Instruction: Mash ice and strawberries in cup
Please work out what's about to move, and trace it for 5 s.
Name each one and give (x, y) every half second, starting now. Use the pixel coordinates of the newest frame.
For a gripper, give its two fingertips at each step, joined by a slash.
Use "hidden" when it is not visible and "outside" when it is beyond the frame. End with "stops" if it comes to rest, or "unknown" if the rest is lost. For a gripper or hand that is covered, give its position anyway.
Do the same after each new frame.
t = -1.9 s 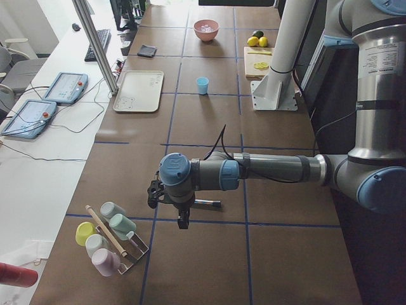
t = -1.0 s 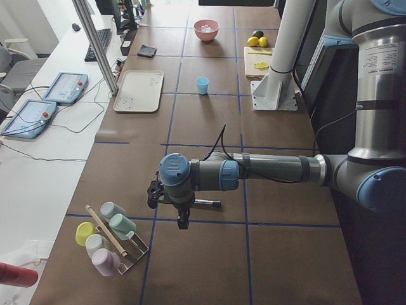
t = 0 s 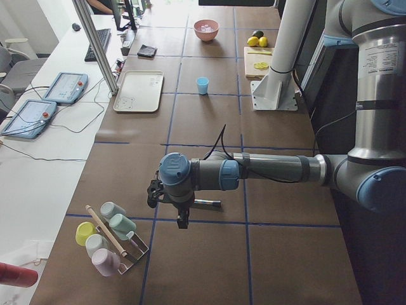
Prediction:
robot's right gripper: (200, 0)/outside (199, 4)/outside (201, 12)/(202, 8) (206, 20)/(206, 15) (208, 25)/(208, 21) (208, 29)/(208, 26) (208, 31)/(208, 27) (208, 32)/(208, 28) (209, 33)/(209, 29) (209, 32)/(209, 31) (209, 24)/(209, 23)

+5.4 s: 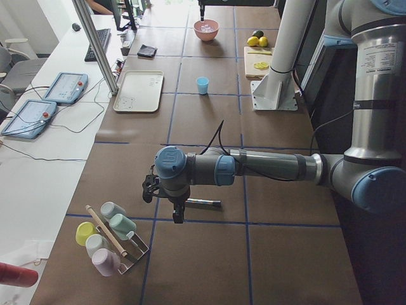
robot's left gripper: (182, 219)/(184, 196) (181, 218)/(183, 194) (179, 216)/(181, 193) (178, 214)/(180, 191) (177, 214)/(179, 191) (177, 214)/(179, 191) (177, 214)/(179, 191) (176, 213)/(178, 190) stops
robot's right gripper: (202, 22)/(202, 21) (197, 39)/(197, 37) (199, 68)/(199, 66) (200, 80)/(201, 78) (201, 81)/(201, 78) (200, 82)/(202, 76) (200, 81)/(202, 73) (197, 61)/(200, 53) (199, 34)/(200, 27) (201, 21)/(200, 14) (203, 24)/(203, 17)

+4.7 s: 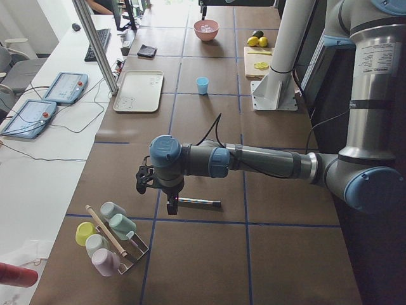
robot's right gripper: (202, 21)/(201, 15) (204, 25)/(203, 18) (206, 28)/(205, 21) (207, 30)/(206, 24) (207, 30)/(206, 25) (207, 30)/(206, 25) (207, 29)/(207, 27) (209, 24)/(209, 23) (202, 21)/(202, 20) (197, 34)/(197, 32) (199, 60)/(200, 58)

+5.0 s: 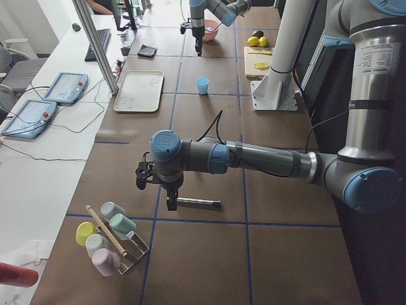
robot's right gripper: (199, 60)/(200, 58) (202, 75)/(202, 73) (202, 78)/(203, 76) (202, 78)/(203, 76) (202, 79)/(203, 75) (201, 80)/(203, 71) (196, 72)/(199, 64) (195, 44)/(197, 38) (200, 23)/(200, 16) (203, 24)/(203, 18) (203, 28)/(204, 22)

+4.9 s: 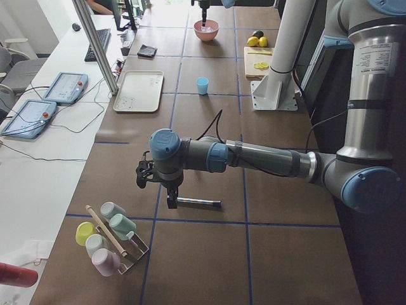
robot's right gripper: (203, 28)/(203, 22) (202, 30)/(202, 24) (202, 31)/(202, 25) (202, 31)/(202, 27) (202, 31)/(202, 28) (201, 29)/(201, 28) (197, 21)/(198, 20) (193, 38)/(193, 36) (195, 68)/(196, 67) (198, 79)/(199, 77) (199, 80)/(200, 78)

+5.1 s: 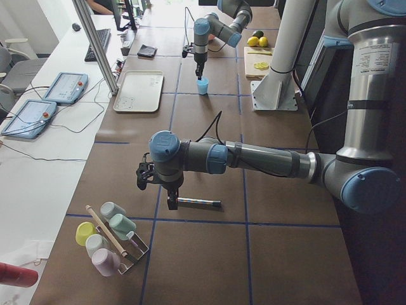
robot's left gripper: (176, 206)/(177, 184) (176, 206)/(177, 184) (175, 205)/(176, 182) (170, 185)/(174, 164) (173, 163)/(178, 144) (182, 147)/(185, 130) (183, 157)/(185, 142) (185, 165)/(185, 150) (192, 169)/(192, 154) (196, 171)/(196, 156) (196, 170)/(196, 157)
robot's right gripper: (199, 80)/(200, 78) (198, 82)/(201, 75) (197, 81)/(200, 72) (189, 62)/(193, 55) (185, 36)/(186, 28) (182, 11)/(181, 4) (187, 6)/(185, 1) (194, 5)/(192, 0) stops

